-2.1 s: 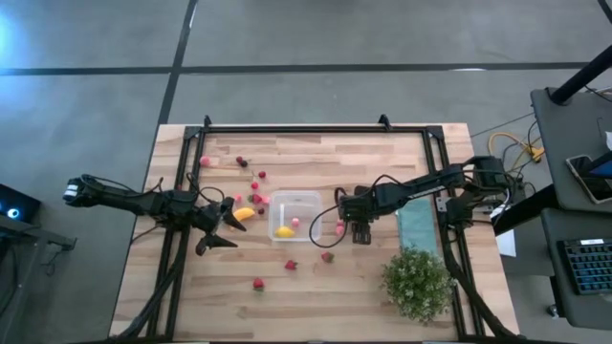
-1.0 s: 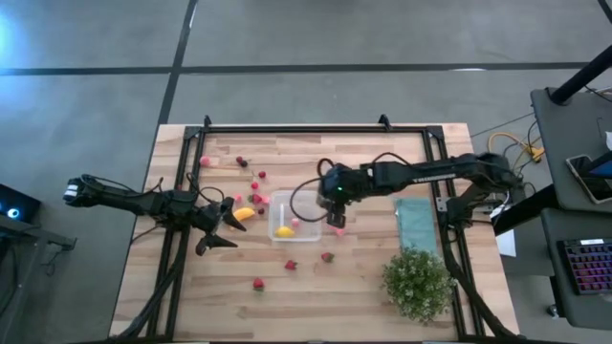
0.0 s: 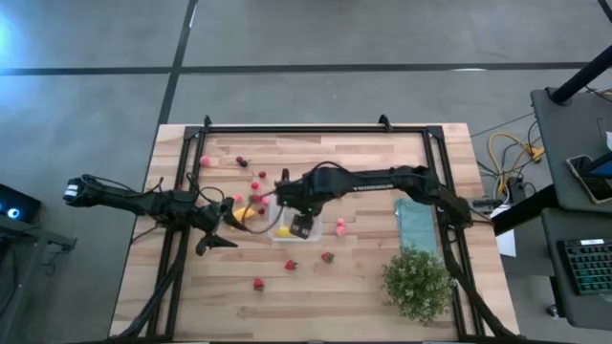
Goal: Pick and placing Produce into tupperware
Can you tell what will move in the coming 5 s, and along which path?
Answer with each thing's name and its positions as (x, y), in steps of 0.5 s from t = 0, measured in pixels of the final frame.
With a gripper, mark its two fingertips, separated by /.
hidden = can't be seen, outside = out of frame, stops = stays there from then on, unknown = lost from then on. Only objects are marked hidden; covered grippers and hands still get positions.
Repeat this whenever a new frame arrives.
robot's right gripper: (303, 224)/(309, 211) (324, 229)/(329, 216) (333, 240)/(341, 228) (342, 231)/(354, 225) (342, 220)/(354, 217) (337, 220)/(347, 219) (333, 224)/(343, 222) (333, 223)/(342, 222) (334, 220)/(341, 219) (323, 203)/(329, 202) (295, 209)/(301, 205)

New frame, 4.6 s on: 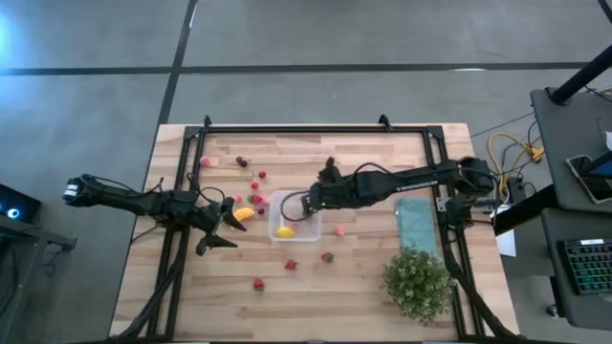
robot's right gripper: (317, 197)/(322, 195) (291, 217)/(298, 213) (304, 213)/(314, 202) (332, 239)/(340, 227) (341, 240)/(351, 230) (345, 238)/(354, 227) (344, 247)/(349, 234) (336, 241)/(340, 228) stops

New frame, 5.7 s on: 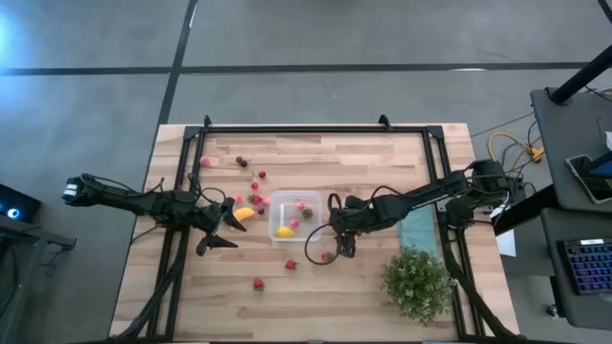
robot's right gripper: (335, 238)/(338, 225) (335, 237)/(338, 224) (337, 240)/(339, 227) (340, 240)/(341, 227) (339, 238)/(340, 224) (332, 239)/(333, 225) (335, 237)/(336, 224) (333, 231)/(334, 225) (308, 222)/(309, 214) (296, 218)/(298, 203) (325, 234)/(324, 218)

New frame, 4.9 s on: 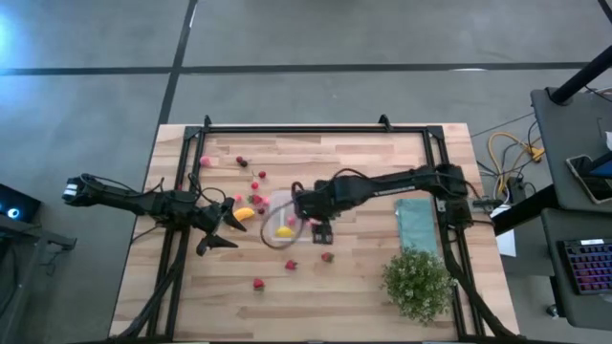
red strawberry: (327, 257) hidden hidden hidden hidden hidden (302, 211) (298, 213) stops
robot's right gripper: (316, 227)/(317, 211) (338, 264)/(338, 247) (330, 268)/(330, 252) (327, 269)/(327, 253) (324, 263)/(324, 250) (330, 258)/(331, 250) (315, 225)/(317, 217) (296, 214)/(301, 203) (319, 248)/(317, 232) (314, 260)/(311, 243) (302, 250)/(305, 234)

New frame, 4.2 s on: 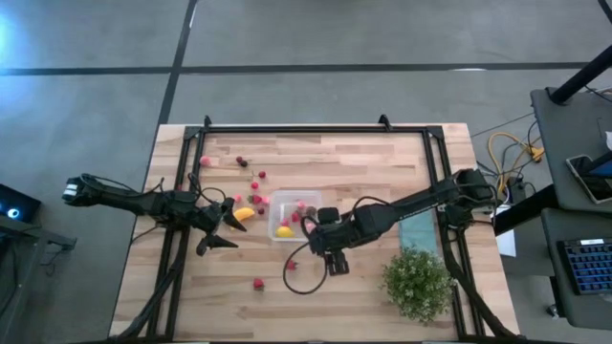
robot's right gripper: (322, 253)/(319, 237) (311, 262)/(308, 245) (302, 256)/(307, 242) (301, 289)/(303, 273) (296, 282)/(295, 265) (286, 273)/(286, 257) (289, 272)/(287, 255) (289, 277)/(288, 261) (285, 266)/(289, 249) (288, 256)/(295, 240) (275, 280)/(278, 263)

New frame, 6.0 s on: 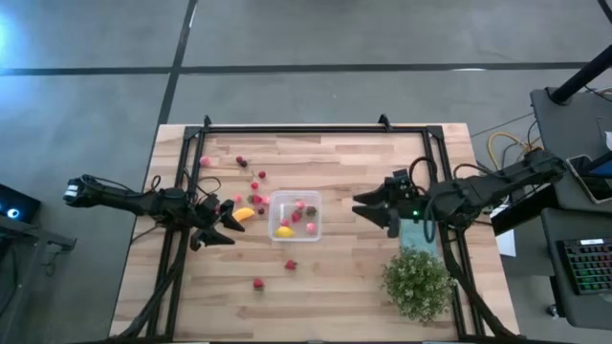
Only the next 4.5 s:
robot's left gripper: (245, 232)/(237, 243) (245, 232)/(238, 243) (246, 233)/(239, 245) (246, 232)/(239, 245) (249, 223)/(243, 238) (198, 142)/(200, 140) (222, 117)/(238, 126) (192, 136)/(207, 142) (200, 145)/(208, 157) (204, 143)/(208, 156)
robot's right gripper: (355, 206)/(355, 196) (368, 214)/(367, 201) (396, 223)/(391, 207) (398, 224)/(394, 209) (395, 205)/(396, 191) stops

